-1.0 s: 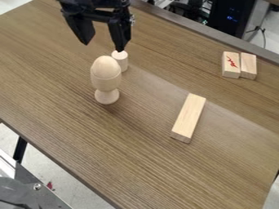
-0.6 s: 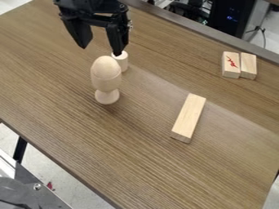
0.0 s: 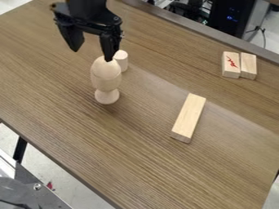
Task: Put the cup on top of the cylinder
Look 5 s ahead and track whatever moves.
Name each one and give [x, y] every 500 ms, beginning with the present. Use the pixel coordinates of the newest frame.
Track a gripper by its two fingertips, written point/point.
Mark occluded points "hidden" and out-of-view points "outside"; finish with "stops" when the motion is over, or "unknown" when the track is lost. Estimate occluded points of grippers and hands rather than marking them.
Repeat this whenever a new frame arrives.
wooden egg cup with egg: [106, 79] [106, 79] [106, 79] [103, 79] [103, 62] [106, 29] [116, 23] [116, 28] [115, 35] [116, 38] [117, 38]
black robot gripper: [75, 51]/[108, 61] [82, 61]/[113, 71] [87, 65]/[117, 75] [83, 76]/[113, 87] [83, 61]/[113, 70] [85, 28]/[117, 35] [95, 20]/[126, 29] [96, 26]/[126, 35] [96, 34]/[125, 43] [97, 36]/[125, 45] [99, 36]/[127, 45]

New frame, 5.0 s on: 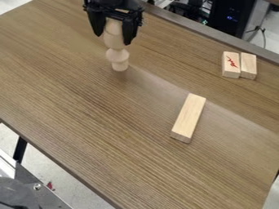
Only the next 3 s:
wooden egg cup with egg: [117, 38] [120, 35] [123, 32] stops
black robot gripper: [99, 36]/[127, 45] [102, 33]/[130, 42] [104, 31]/[133, 38] [105, 31]/[133, 39] [103, 33]/[132, 42] [101, 29]/[131, 38] [99, 22]/[130, 32]

